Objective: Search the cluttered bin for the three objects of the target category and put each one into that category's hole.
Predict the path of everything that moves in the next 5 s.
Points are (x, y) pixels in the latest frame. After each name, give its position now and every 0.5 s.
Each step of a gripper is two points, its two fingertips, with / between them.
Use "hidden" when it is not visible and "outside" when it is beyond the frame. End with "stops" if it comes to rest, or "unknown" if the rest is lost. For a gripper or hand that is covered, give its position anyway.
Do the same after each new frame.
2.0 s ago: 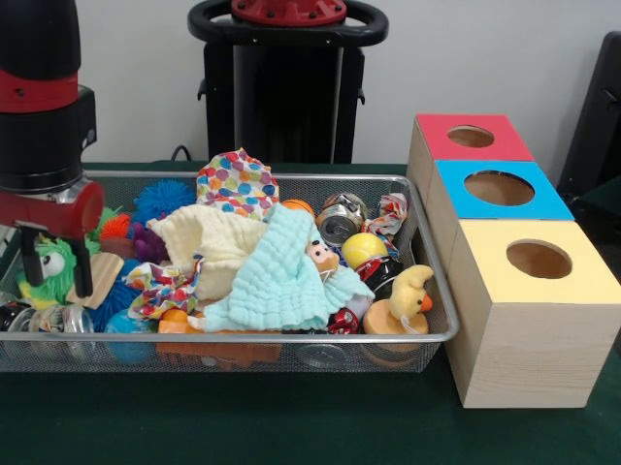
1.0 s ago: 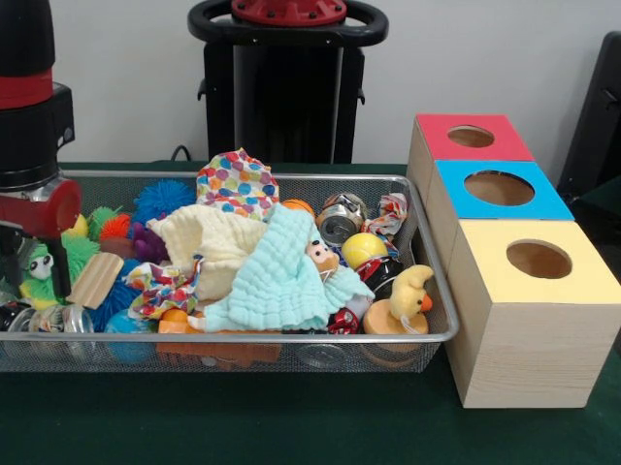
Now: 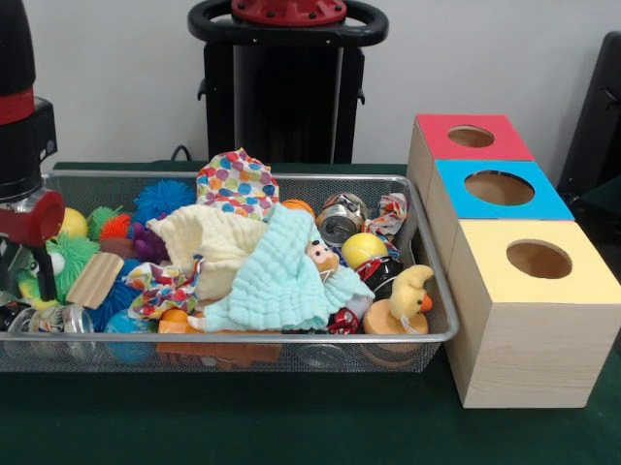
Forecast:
gripper: (40, 298)/(5, 291) (42, 301)/(6, 294) (42, 303)/(7, 297) (51, 308)/(15, 303) (44, 307)/(9, 302) stops

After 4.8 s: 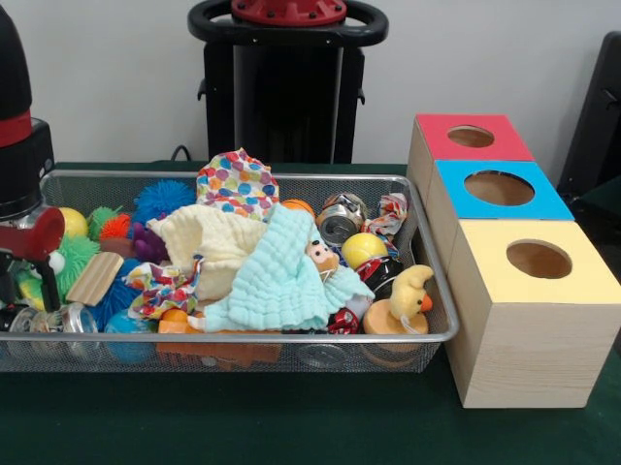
gripper: (45, 309)/(10, 304) (43, 308)/(8, 303) (43, 308)/(7, 303) (43, 308)/(8, 303) (43, 307)/(7, 302) (44, 306)/(8, 301) (44, 305)/(9, 300) (45, 305)/(9, 300) (60, 300)/(25, 296) (64, 293)/(29, 290) (61, 292)/(28, 288)

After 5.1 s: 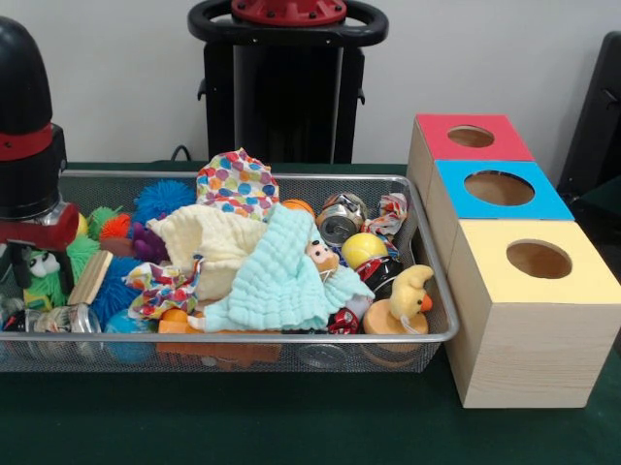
gripper: (61, 292)/(28, 288) (61, 292)/(28, 288) (58, 291)/(25, 287) (46, 287)/(11, 282) (40, 285)/(6, 280) (42, 286)/(8, 281) (55, 291)/(20, 286) (59, 295)/(24, 291) (46, 300)/(11, 295) (38, 307)/(3, 302) (44, 313)/(10, 308)

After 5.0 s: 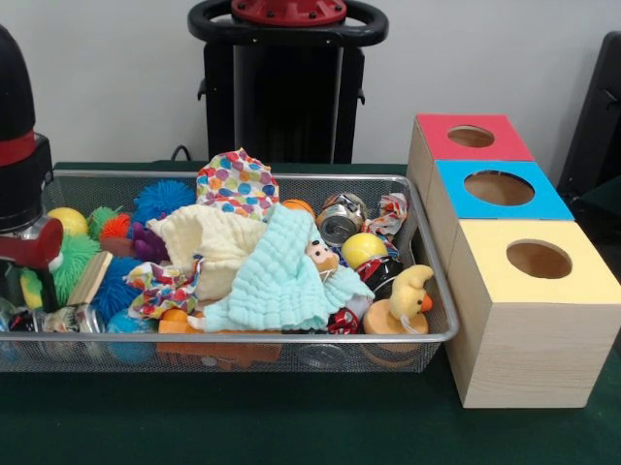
gripper: (44, 313)/(10, 308) (52, 316)/(19, 312) (51, 316)/(18, 311) (53, 317)/(19, 313) (53, 318)/(19, 314) (53, 318)/(19, 314) (53, 318)/(19, 314) (49, 319)/(16, 315) (48, 319)/(15, 315) (49, 319)/(15, 315) (37, 314)/(28, 313)

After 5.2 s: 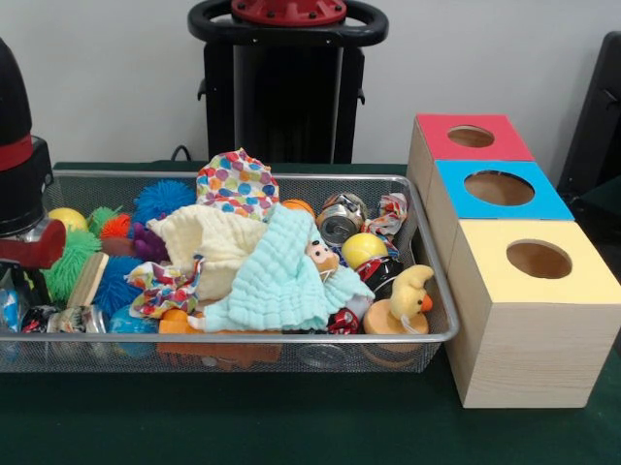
flat wooden block: (87, 282) (87, 282) (87, 283) (83, 293) (79, 302) (78, 304) (74, 304) stops
crushed silver can: (78, 333) (81, 333) (82, 333) (96, 330) (103, 325) (108, 322) (99, 331) (91, 337) stops
crushed black and red can: (38, 326) (41, 326) (42, 326) (54, 321) (62, 314) (64, 309) (50, 322) (41, 334) stops
crushed plastic bottle with blue label: (6, 321) (9, 319) (8, 318) (13, 314) (15, 311) (16, 310) (11, 315) stops
gripper: (36, 311)/(33, 311) (37, 311)/(36, 311) (38, 312)/(38, 312) (45, 305)/(45, 305) (43, 298)/(43, 298) (37, 291)/(37, 291) (21, 280)/(21, 280) (9, 268)/(9, 268) outside (6, 263)/(5, 263) (33, 266)/outside

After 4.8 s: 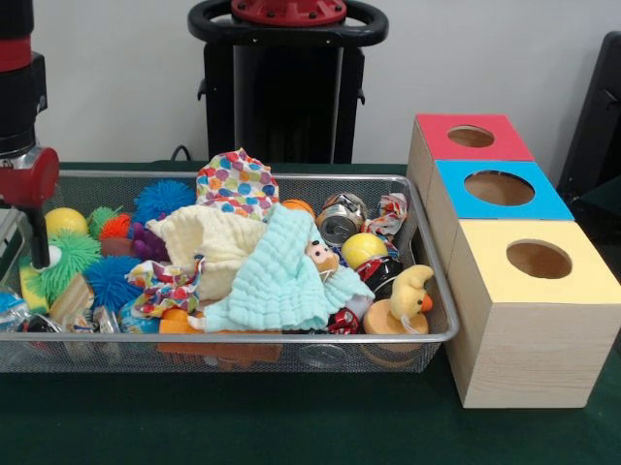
gripper: (29, 266)/outside (34, 266)/outside (30, 266)/outside (31, 269)/outside (41, 271)/(0, 267) (49, 273)/(8, 270) (59, 277)/(19, 275) (83, 290)/(45, 288) (96, 296)/(58, 296) (94, 304)/(55, 304) (73, 312)/(33, 312)

